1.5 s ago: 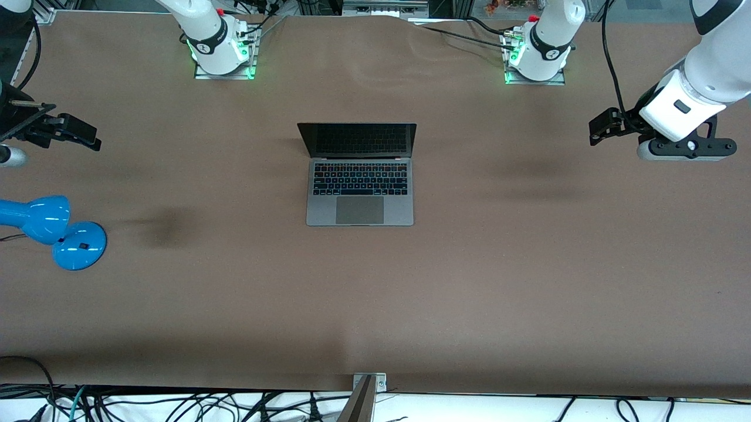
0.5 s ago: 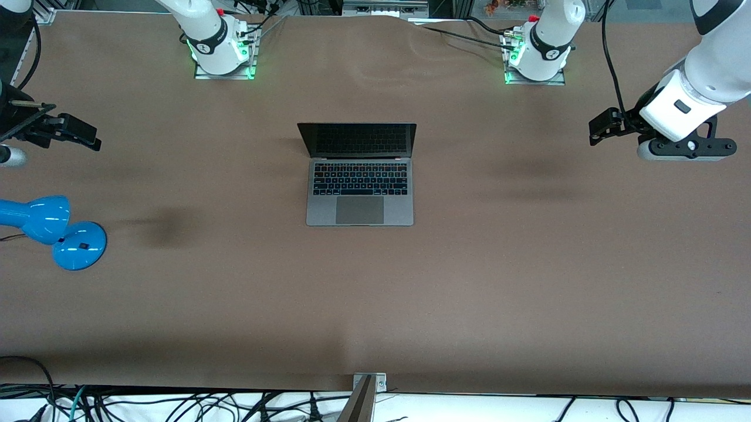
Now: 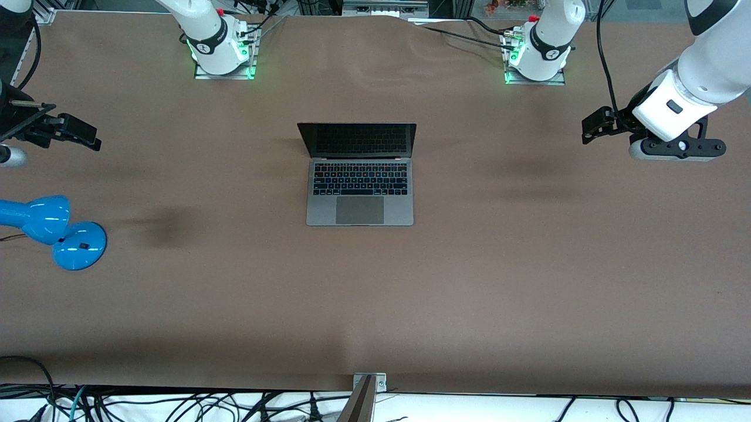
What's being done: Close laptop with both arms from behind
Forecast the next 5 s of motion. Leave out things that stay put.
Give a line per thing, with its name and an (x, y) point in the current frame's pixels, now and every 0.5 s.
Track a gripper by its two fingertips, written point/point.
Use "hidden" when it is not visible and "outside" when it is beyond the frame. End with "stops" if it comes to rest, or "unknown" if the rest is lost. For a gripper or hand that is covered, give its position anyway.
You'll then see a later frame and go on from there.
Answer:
robot's left gripper: (586, 139)/(632, 140) (574, 137)/(618, 139) (548, 131)/(592, 133) (514, 126)/(557, 126) (462, 117)/(504, 115) (418, 98)/(456, 96) (396, 82)/(419, 79) (402, 84)/(403, 84) (404, 102)/(405, 102) (401, 123)/(401, 123) (399, 139)/(399, 139)
robot's right gripper: (51, 144)/(97, 146) (51, 144)/(97, 146) (51, 144)/(97, 146) (61, 139)/(107, 140) (126, 118)/(170, 115) (209, 104)/(249, 101) (278, 91)/(310, 91) (303, 96)/(307, 96) (310, 106)/(310, 106) (311, 122)/(311, 122) (310, 141)/(310, 141)

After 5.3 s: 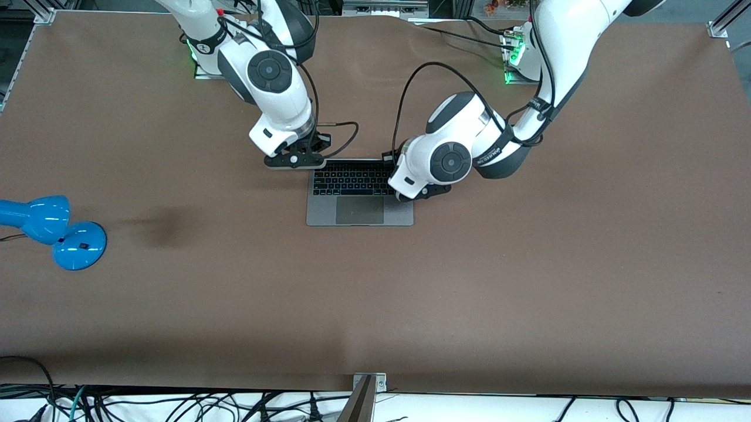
robot's left gripper: (400, 152)/(400, 152) (403, 167)/(403, 167) (404, 182)/(404, 182) (402, 195)/(402, 195) (403, 200)/(403, 200) (402, 201)/(404, 201) (406, 214)/(428, 206) (440, 208)/(475, 197) (533, 203)/(574, 196) (618, 170)/(664, 167) (645, 141)/(691, 139)
robot's right gripper: (310, 155)/(311, 155) (311, 175)/(311, 175) (310, 194)/(310, 194) (315, 209)/(315, 209) (321, 217)/(322, 217) (322, 221)/(323, 221) (284, 224)/(306, 223) (190, 207)/(229, 205) (106, 196)/(151, 197) (74, 155)/(123, 160) (63, 132)/(111, 137)

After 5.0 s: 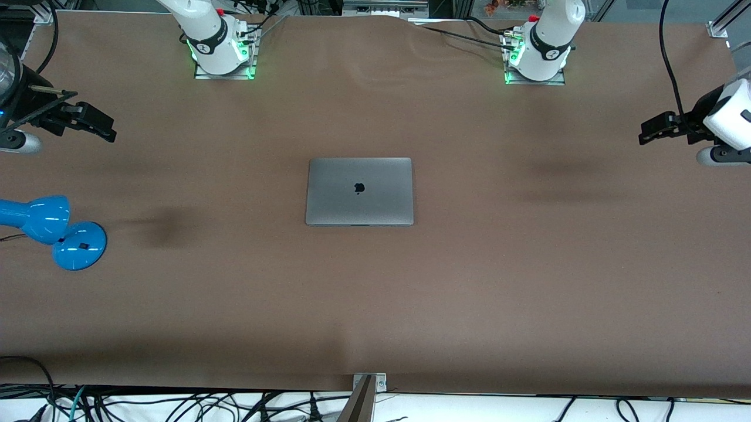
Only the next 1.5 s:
robot's left gripper: (645, 139)/(691, 138) (629, 134)/(674, 134) (642, 140)/(690, 141) (643, 140)/(692, 141)

